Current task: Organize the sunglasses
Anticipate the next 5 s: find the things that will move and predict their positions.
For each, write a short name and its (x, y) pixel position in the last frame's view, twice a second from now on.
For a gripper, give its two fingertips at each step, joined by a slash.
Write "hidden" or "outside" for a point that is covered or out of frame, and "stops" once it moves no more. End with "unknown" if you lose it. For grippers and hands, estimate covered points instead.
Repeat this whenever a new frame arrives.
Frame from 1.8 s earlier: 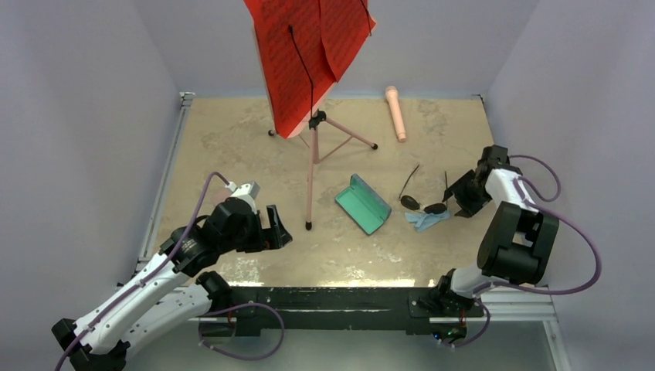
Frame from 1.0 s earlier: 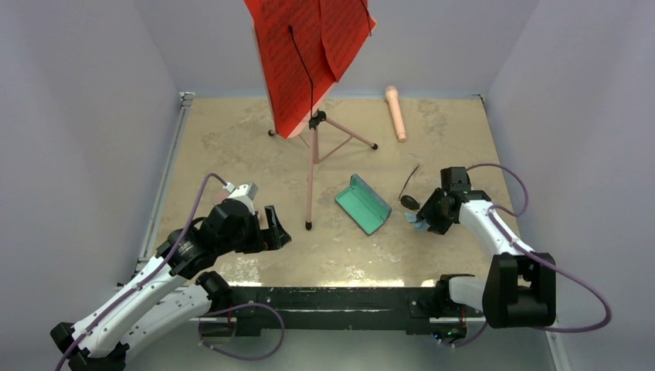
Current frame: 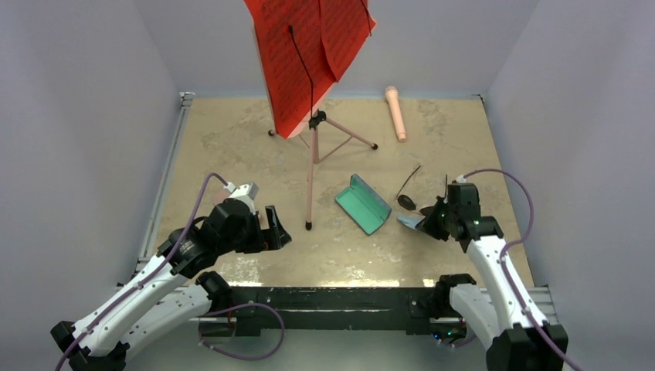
light blue cleaning cloth: (413, 222) (403, 244) (373, 239) (334, 230) (343, 246) (352, 253) (352, 253) (352, 253) (346, 257) (339, 261) (342, 253)
robot's left gripper: (263, 241)/(290, 238) (267, 242)/(293, 239) (269, 243)/(295, 238) (254, 252)/(282, 243) (273, 262)/(300, 253) (303, 269)/(321, 264) (323, 266)/(331, 263) (331, 265)/(331, 265) (324, 260)/(324, 260) (315, 260)/(315, 260) (320, 241)/(320, 241)
robot's right gripper: (418, 226)/(418, 226) (407, 242)/(407, 242) (378, 242)/(378, 242) (330, 212)/(330, 212) (365, 274)/(365, 274) (366, 275)/(366, 275) (366, 275)/(366, 275) (366, 275)/(366, 275) (359, 274)/(359, 274) (356, 274)/(356, 274) (361, 252)/(361, 252)

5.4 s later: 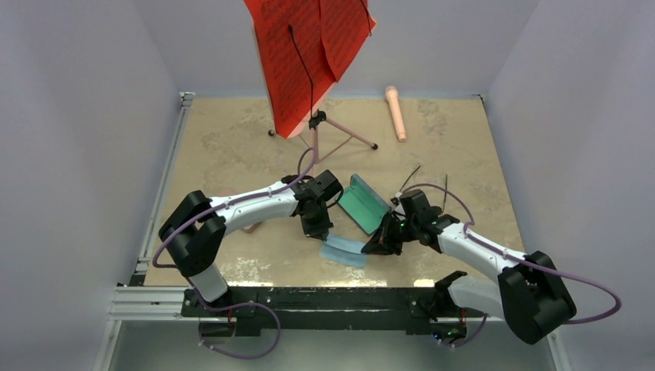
light blue cleaning cloth: (344, 251) (345, 253) (346, 255) (347, 256) (349, 257) (351, 258) (350, 259) (342, 262) (329, 266) (314, 270) (302, 271)
green glasses case: (363, 204) (360, 204) (359, 204) (359, 204) (359, 204) (359, 204) (359, 204) (358, 204) (353, 212) (346, 228) (341, 239)
robot's left gripper: (325, 238)/(325, 238) (327, 245)/(327, 245) (327, 247)/(327, 247) (326, 248)/(328, 248) (303, 255)/(325, 250) (315, 252)/(332, 248) (328, 254)/(333, 253) (328, 257)/(328, 257) (305, 270)/(305, 270) (286, 272)/(286, 272) (285, 266)/(285, 266)
robot's right gripper: (363, 250)/(363, 250) (363, 262)/(363, 262) (360, 266)/(360, 266) (358, 267)/(360, 269) (356, 259)/(373, 270) (370, 251)/(392, 259) (374, 244)/(396, 251) (371, 223)/(394, 221) (366, 209)/(378, 202) (360, 225)/(363, 221) (347, 242)/(358, 217)

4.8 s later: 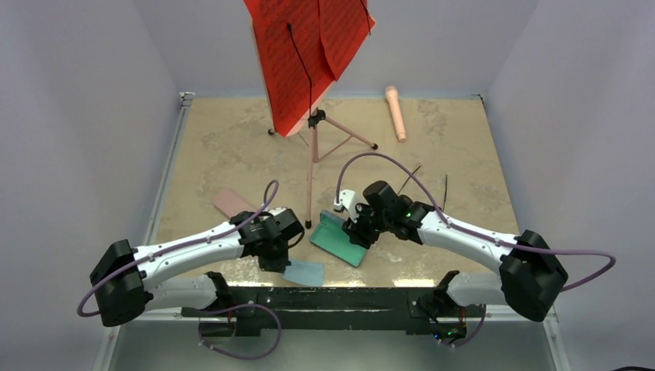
light blue cleaning cloth: (303, 273) (300, 269) (353, 266) (365, 262) (359, 259) (352, 256) (346, 253) (341, 250) (338, 247) stops
robot's left gripper: (283, 270)/(283, 270) (295, 259)/(295, 259) (351, 255)/(351, 255) (368, 251)/(368, 251) (346, 245)/(346, 245) (332, 241)/(332, 241) (326, 239)/(326, 239) (321, 235)/(321, 235) (313, 237)/(321, 239) (298, 224)/(329, 228) (263, 239)/(293, 233)
robot's right gripper: (351, 241)/(356, 228) (355, 221)/(374, 197) (381, 215)/(407, 199) (382, 217)/(409, 202) (382, 217)/(408, 202) (381, 218)/(407, 203) (380, 218)/(407, 203) (380, 219)/(406, 204) (380, 219)/(406, 205) (399, 207)/(426, 207) (433, 187)/(458, 204)

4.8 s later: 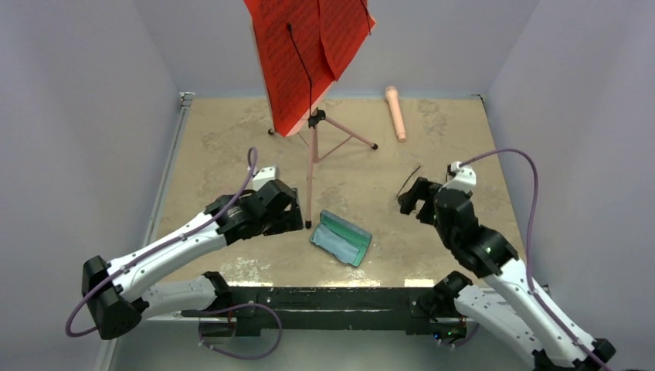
dark aviator sunglasses: (421, 201) (421, 201) (418, 198) (423, 171) (405, 172) (388, 190) (366, 214) (369, 224) (369, 224) (369, 224) (359, 241)
light blue cleaning cloth: (337, 245) (337, 245) (337, 245) (337, 245) (337, 245) (337, 245) (341, 246) (353, 250) stops
green glasses case: (341, 239) (341, 239) (341, 239) (341, 239) (341, 239) (341, 239) (346, 240) (357, 244) stops
pink music stand with red sheets: (309, 77) (309, 77) (309, 77) (309, 77) (309, 77) (312, 77) (322, 81) (347, 96) (337, 89) (327, 86) (326, 86)
robot's left gripper: (269, 227)/(300, 222) (263, 252)/(292, 245) (269, 253)/(297, 246) (280, 251)/(306, 245) (334, 198)/(359, 191) (349, 189)/(374, 183) (354, 201)/(366, 204) (359, 225)/(364, 229) (343, 209)/(361, 222) (329, 210)/(354, 227) (324, 222)/(348, 233)
robot's right gripper: (405, 195)/(434, 202) (437, 198)/(454, 215) (438, 207)/(440, 210) (440, 194)/(440, 194) (418, 198)/(418, 198) (403, 208)/(403, 208) (387, 220)/(387, 220) (384, 216)/(384, 216) (385, 215)/(385, 215) (386, 214)/(386, 214) (376, 219)/(376, 219)

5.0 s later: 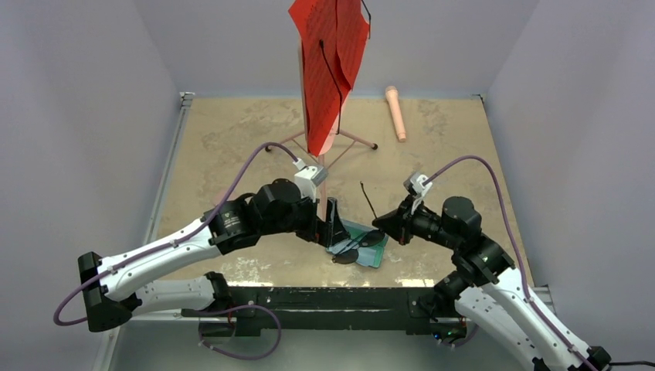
dark aviator sunglasses: (358, 243) (358, 253) (358, 257) (361, 256) (357, 254) (348, 248) (345, 243) (343, 240) (337, 237) (336, 253) hidden
robot's left gripper: (325, 225)/(349, 235) (346, 253)/(356, 260) (357, 259)/(360, 262) (358, 258)/(358, 258) (351, 253)/(351, 253) (340, 247)/(340, 247) (339, 244)/(339, 244) (340, 240)/(340, 240) (333, 234)/(333, 234) (337, 251)/(337, 251) (346, 236)/(346, 236)
robot's right gripper: (374, 221)/(374, 221) (365, 221)/(365, 221) (362, 221)/(362, 221) (362, 225)/(362, 220) (367, 230)/(376, 199) (386, 191)/(411, 173) (356, 215)/(367, 192) (351, 236)/(359, 215) (384, 213)/(405, 207) (399, 212)/(423, 212) (402, 210)/(428, 212)

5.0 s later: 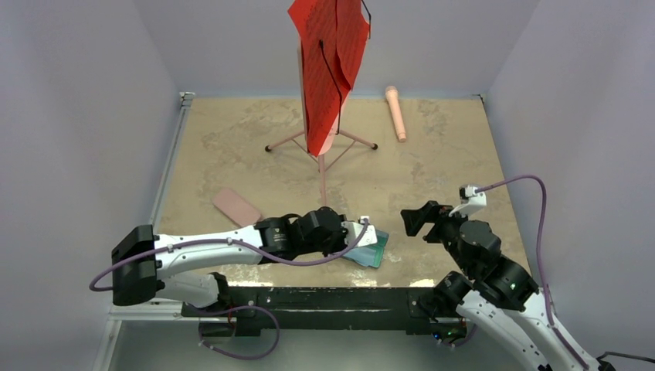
robot's left gripper: (348, 235)/(348, 235) (356, 236)/(356, 236) (356, 232)/(356, 232) (359, 235)/(359, 235) (359, 237)/(359, 237) (355, 241)/(355, 241) (353, 229)/(353, 257) (353, 229)/(357, 259) (326, 237)/(345, 265) (312, 267)/(331, 273) (329, 257)/(337, 256)
robot's right gripper: (402, 210)/(429, 212) (402, 210)/(430, 210) (403, 210)/(431, 210) (403, 210)/(431, 210) (403, 210)/(431, 210) (403, 210)/(431, 210) (403, 210)/(431, 210) (403, 210)/(431, 210) (382, 217)/(407, 210) (357, 226)/(378, 217) (353, 226)/(370, 217)

